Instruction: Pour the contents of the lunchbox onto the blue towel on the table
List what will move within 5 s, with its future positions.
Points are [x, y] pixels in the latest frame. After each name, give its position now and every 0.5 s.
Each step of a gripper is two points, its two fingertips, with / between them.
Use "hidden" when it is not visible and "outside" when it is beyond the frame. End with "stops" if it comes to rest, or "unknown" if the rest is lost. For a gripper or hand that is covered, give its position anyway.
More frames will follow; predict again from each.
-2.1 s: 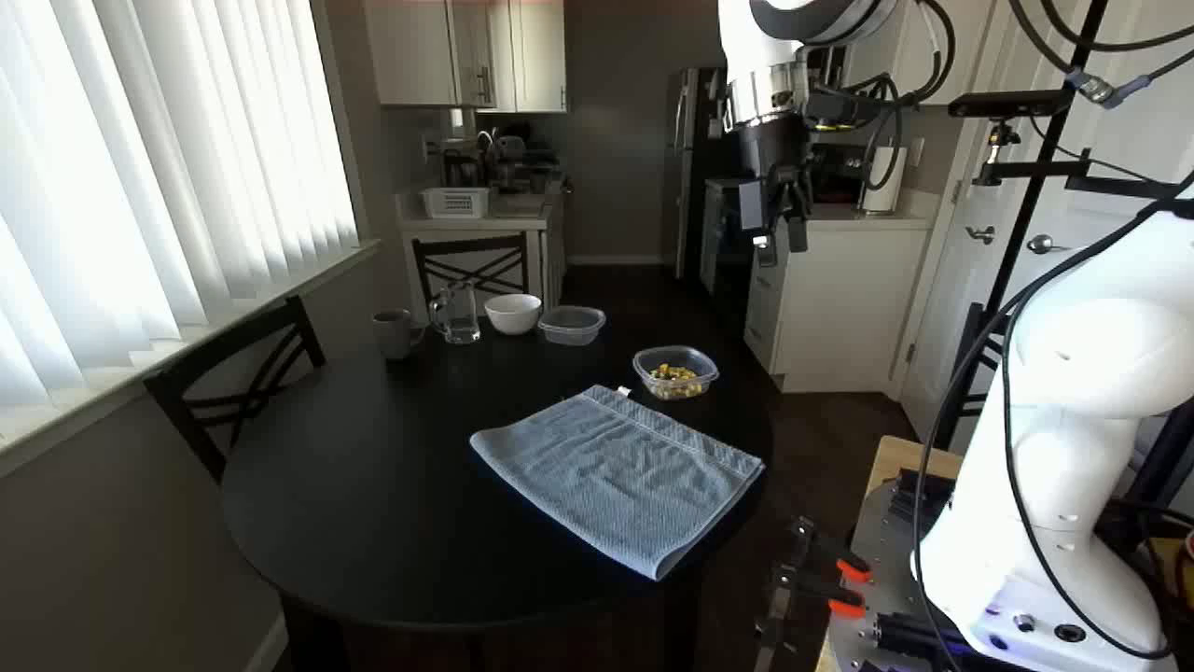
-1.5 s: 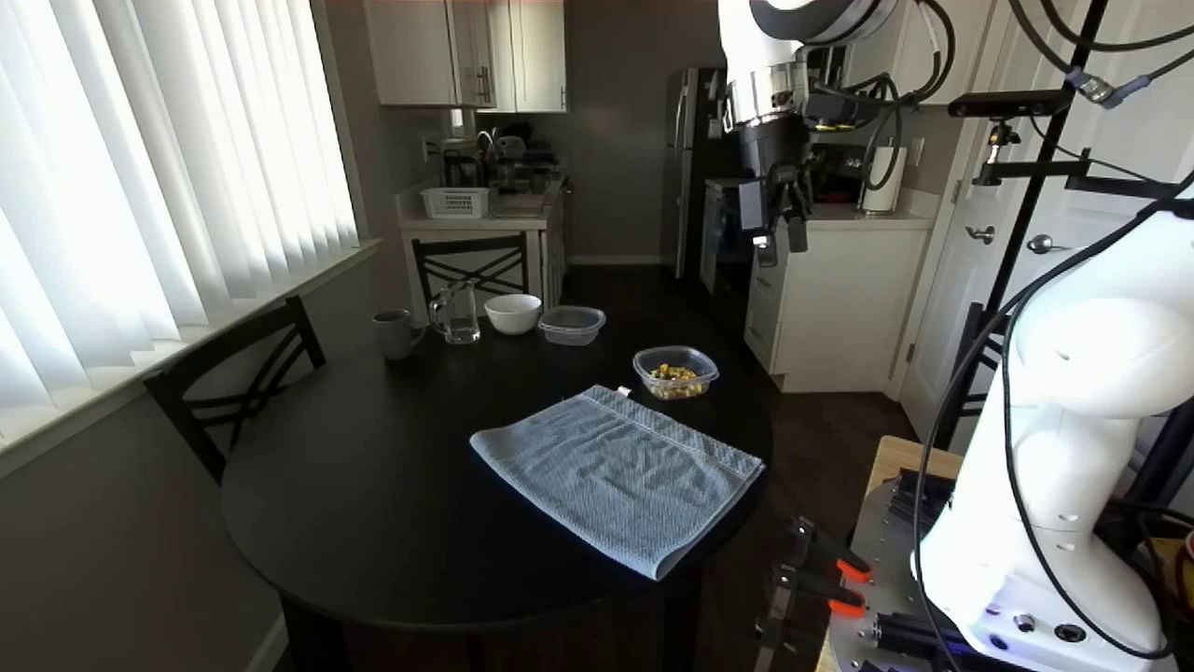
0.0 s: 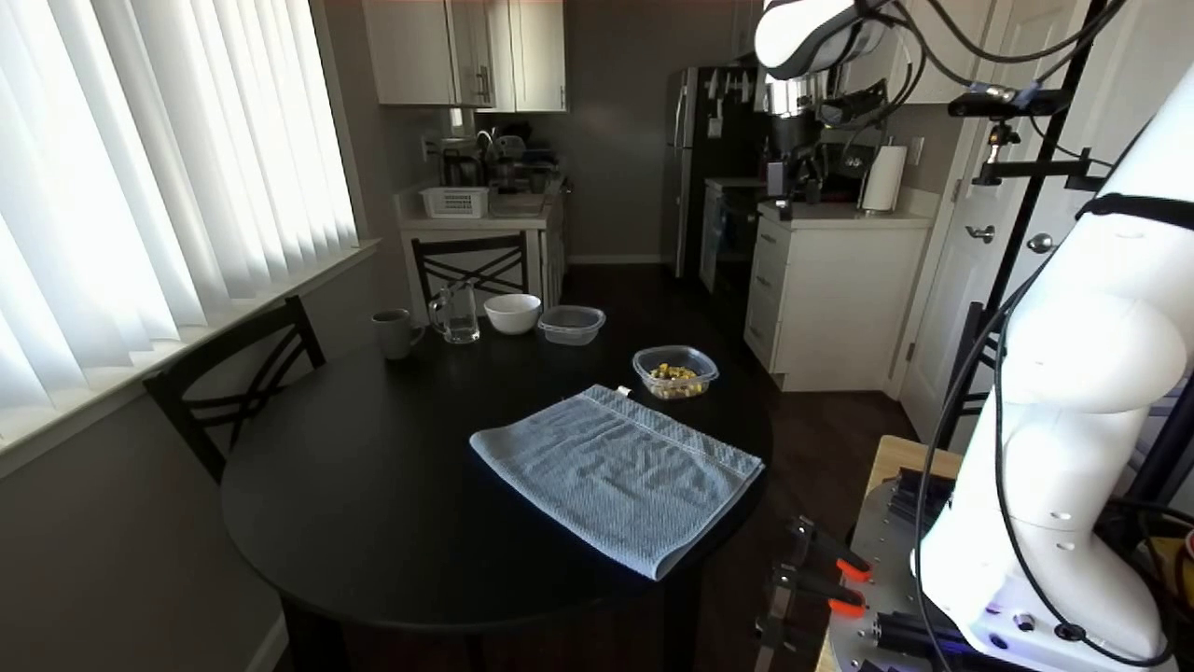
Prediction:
gripper: [813, 207]/[787, 221] [757, 259]/[740, 269] [757, 256]/[740, 266] [735, 267]/[712, 274] [706, 327]/[674, 328] [710, 348]/[675, 350] [728, 363]/[692, 369] [738, 348]/[701, 358] [738, 380]/[701, 392] [731, 368]/[694, 381] [726, 359]/[690, 371]

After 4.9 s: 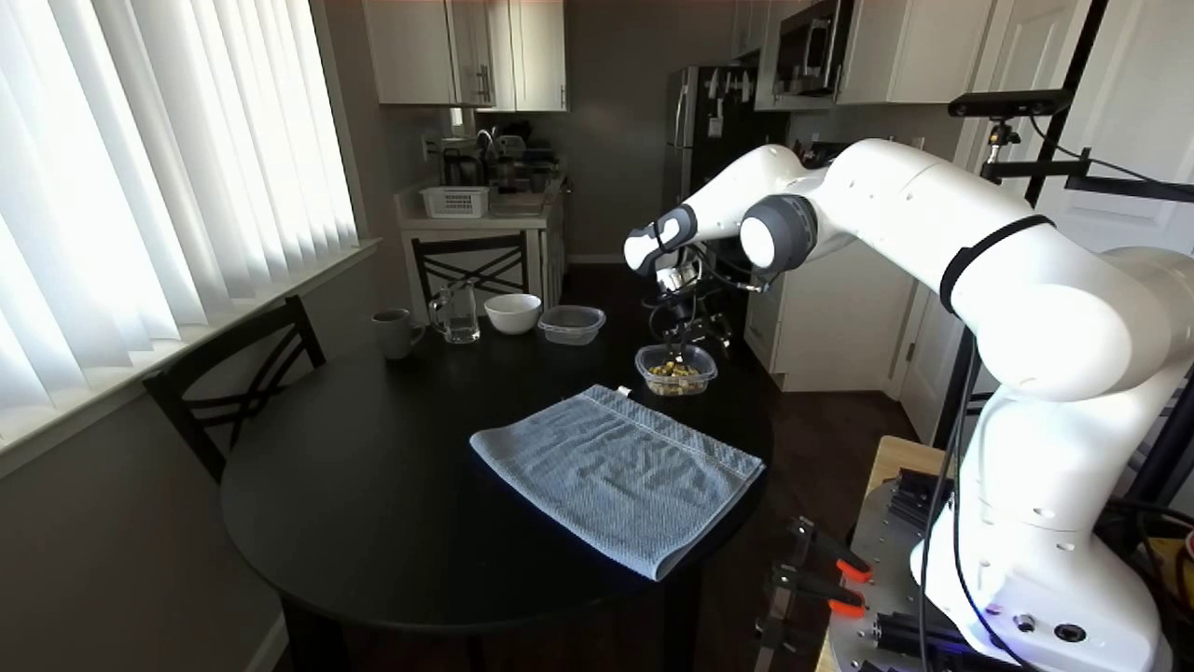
clear plastic lunchbox: [675, 370] [677, 370] [672, 366] [660, 345] [646, 309] [651, 303] [635, 301] [619, 316] [621, 332] [620, 334] [580, 369]
pile of gold-wrapped candies: [674, 377] [675, 377] [670, 374] [659, 352] [644, 318] [649, 312] [633, 312] [617, 329] [619, 345] [618, 347] [580, 382]
gripper: [727, 359]/[691, 372] [722, 368]/[700, 376] [713, 369]/[704, 372] [695, 341]/[693, 341] [676, 298]/[675, 299] [679, 289]/[678, 290] [664, 287]/[663, 288] [634, 303]/[634, 303] [632, 319]/[632, 320] [631, 320]/[631, 321] [586, 350]/[586, 351]

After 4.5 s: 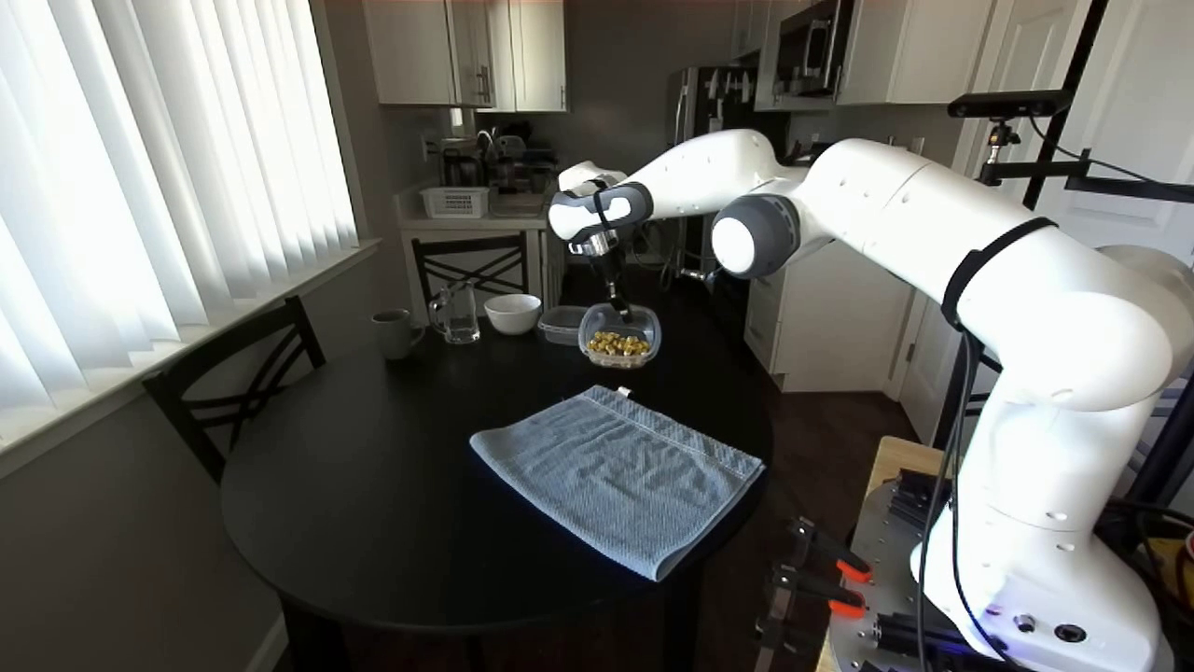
clear plastic lunchbox: [619, 334] [577, 372] [535, 409] [567, 413] [611, 410] [655, 409] [686, 412] [708, 418] [669, 417] [621, 408] [588, 411]
pile of gold-wrapped candies: [618, 347] [577, 385] [537, 422] [570, 429] [615, 430] [657, 437] [635, 495] [644, 500] stops
gripper: [630, 321]/[630, 321] [583, 353]/[583, 354] [561, 385]/[560, 387] [588, 382]/[587, 384] [628, 367]/[627, 370] [661, 363]/[661, 365] [687, 365]/[687, 368] [708, 368]/[708, 370] [687, 368]/[686, 371] [650, 362]/[648, 365] [618, 376]/[614, 380]

